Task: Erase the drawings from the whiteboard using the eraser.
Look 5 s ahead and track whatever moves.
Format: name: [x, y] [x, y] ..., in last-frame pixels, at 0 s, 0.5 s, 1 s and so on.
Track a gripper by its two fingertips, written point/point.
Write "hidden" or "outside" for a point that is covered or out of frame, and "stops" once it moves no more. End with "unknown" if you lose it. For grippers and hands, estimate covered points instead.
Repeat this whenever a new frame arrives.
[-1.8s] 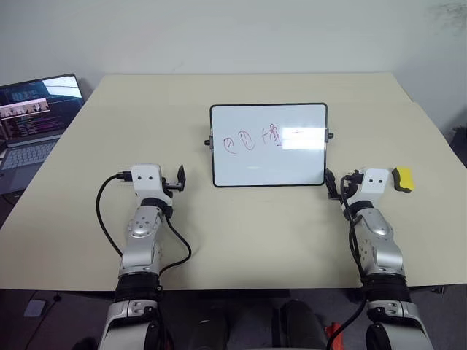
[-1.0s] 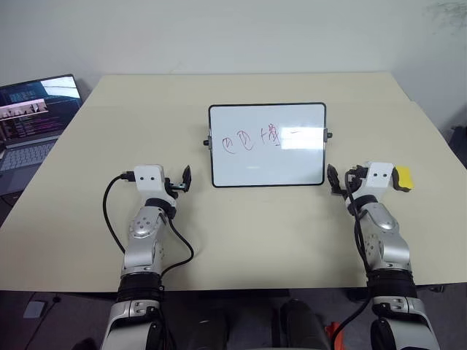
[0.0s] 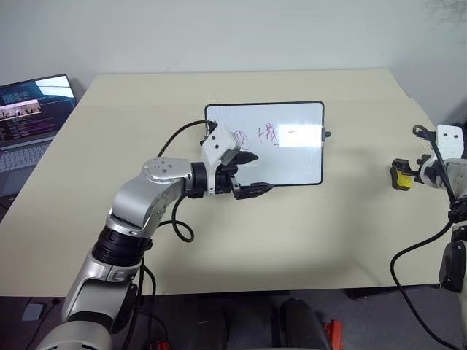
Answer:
yellow and black eraser: [403, 179] [403, 179] [403, 179] [403, 179] [403, 178] [401, 175] [301, 127] [250, 113] hidden hidden hidden
left gripper: [274, 186]/[258, 157] [269, 185]/[252, 157] [266, 184]/[250, 156] [266, 183]/[249, 155] [265, 183]/[248, 156] [263, 184]/[247, 157] [201, 181]/[179, 157] [186, 181]/[163, 158] [197, 187]/[176, 163] [205, 191]/[186, 168] [207, 191]/[187, 167]
right gripper: [393, 163]/[418, 160] [392, 173]/[402, 166] [393, 178]/[394, 168] [389, 177]/[400, 169] [390, 178]/[400, 169] [393, 179]/[392, 167] [296, 134]/[303, 121] [241, 125]/[251, 113] [229, 138]/[233, 126] [222, 152]/[223, 140] [229, 151]/[231, 138]

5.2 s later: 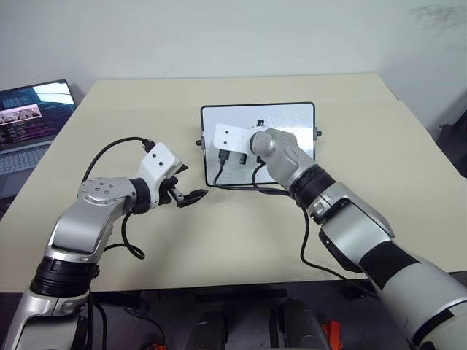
yellow and black eraser: hidden hidden hidden hidden hidden hidden [296, 158] [314, 150] [311, 138] [309, 120] [310, 114]
left gripper: [208, 190]/[188, 167] [209, 192]/[190, 168] [209, 192]/[190, 168] [209, 191]/[190, 168] [209, 191]/[190, 168] [209, 191]/[190, 168] [201, 188]/[182, 161] [201, 184]/[182, 156] [203, 180]/[184, 153] [202, 173]/[183, 146] [201, 159]/[180, 132]
right gripper: [228, 146]/[231, 133] [210, 148]/[212, 136] [214, 155]/[215, 143] [215, 148]/[216, 136] [212, 162]/[213, 149] [216, 157]/[217, 145] [280, 163]/[281, 149] [312, 157]/[315, 143] [308, 145]/[313, 132] [306, 128]/[313, 114] [306, 121]/[314, 107]

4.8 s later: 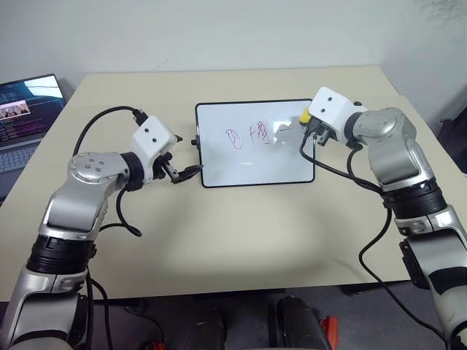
yellow and black eraser: [310, 118] [310, 108] [257, 117] hidden hidden hidden hidden hidden hidden hidden hidden
left gripper: [203, 166]/[182, 139] [199, 148]/[176, 121] [203, 153]/[180, 126] [203, 162]/[181, 135] [203, 167]/[182, 140] [204, 168]/[183, 142] [205, 169]/[185, 142] [207, 169]/[186, 143] stops
right gripper: [306, 125]/[314, 112] [306, 114]/[314, 101] [254, 124]/[261, 111] [229, 127]/[234, 114] [225, 152]/[226, 140] [229, 146]/[232, 133] [223, 158]/[224, 146] [232, 146]/[234, 133] [235, 145]/[237, 132] stops

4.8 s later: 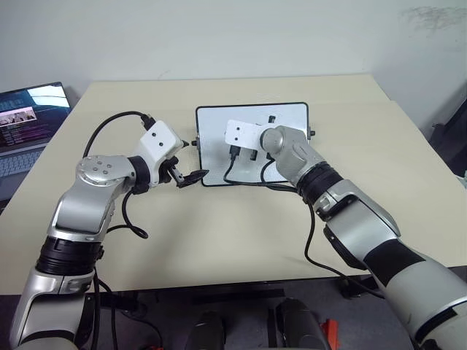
yellow and black eraser: hidden hidden hidden hidden hidden hidden hidden hidden hidden [250, 133] [306, 119]
left gripper: [209, 171]/[189, 144] [209, 170]/[189, 143] [209, 170]/[189, 143] [209, 169]/[190, 142] [210, 171]/[190, 144] [210, 171]/[190, 144] [210, 171]/[190, 144] [210, 171]/[190, 144] [211, 171]/[190, 144] [211, 169]/[191, 142] [212, 160]/[193, 132]
right gripper: [239, 144]/[242, 131] [231, 145]/[234, 133] [224, 146]/[226, 134] [218, 148]/[220, 136] [219, 154]/[220, 141] [222, 147]/[223, 135] [221, 139]/[223, 127] [221, 142]/[223, 130] [230, 137]/[234, 125] [248, 139]/[252, 126] [302, 126]/[309, 112]

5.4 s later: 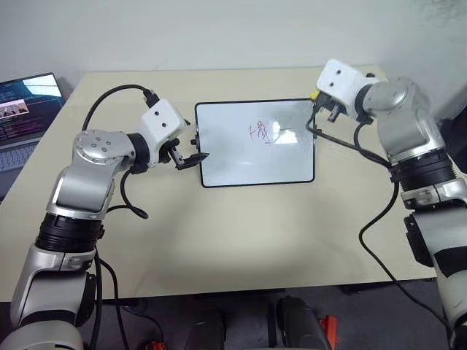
yellow and black eraser: [321, 96] [320, 101] [319, 102] [314, 105] [287, 111] [261, 117] [252, 129] [260, 140] [258, 141] [248, 135] [242, 139]
left gripper: [209, 154]/[190, 124] [207, 143]/[186, 113] [207, 131]/[184, 100] [209, 125]/[184, 94] [210, 134]/[187, 104] [211, 144]/[189, 113] [212, 147]/[191, 118] [212, 148]/[191, 118] [212, 149]/[191, 119] [212, 152]/[192, 123] [212, 153]/[192, 124]
right gripper: [317, 104]/[325, 89] [316, 108]/[323, 93] [316, 110]/[323, 95] [310, 112]/[317, 97] [284, 117]/[290, 104] [257, 123]/[263, 110] [248, 135]/[254, 123] [256, 146]/[262, 133] [255, 146]/[261, 134] [245, 141]/[250, 128] [239, 144]/[243, 131]

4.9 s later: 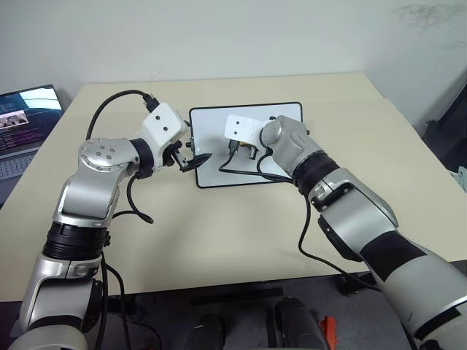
yellow and black eraser: [242, 139] hidden hidden hidden hidden [299, 140] [310, 127] [322, 113] [330, 100] [302, 124] hidden
left gripper: [212, 154]/[192, 125] [213, 152]/[192, 122] [213, 150]/[192, 120] [213, 150]/[193, 120] [216, 155]/[197, 125] [217, 160]/[200, 131] [219, 157]/[201, 127] [221, 154]/[203, 123] [223, 151]/[204, 119] [221, 158]/[203, 127] [219, 161]/[202, 131]
right gripper: [239, 144]/[243, 132] [239, 140]/[244, 128] [240, 136]/[245, 124] [237, 140]/[243, 128] [261, 142]/[266, 129] [296, 147]/[301, 133] [307, 134]/[313, 120] [318, 121]/[325, 106] [326, 107]/[333, 93] [298, 131]/[305, 117] [281, 136]/[285, 123]

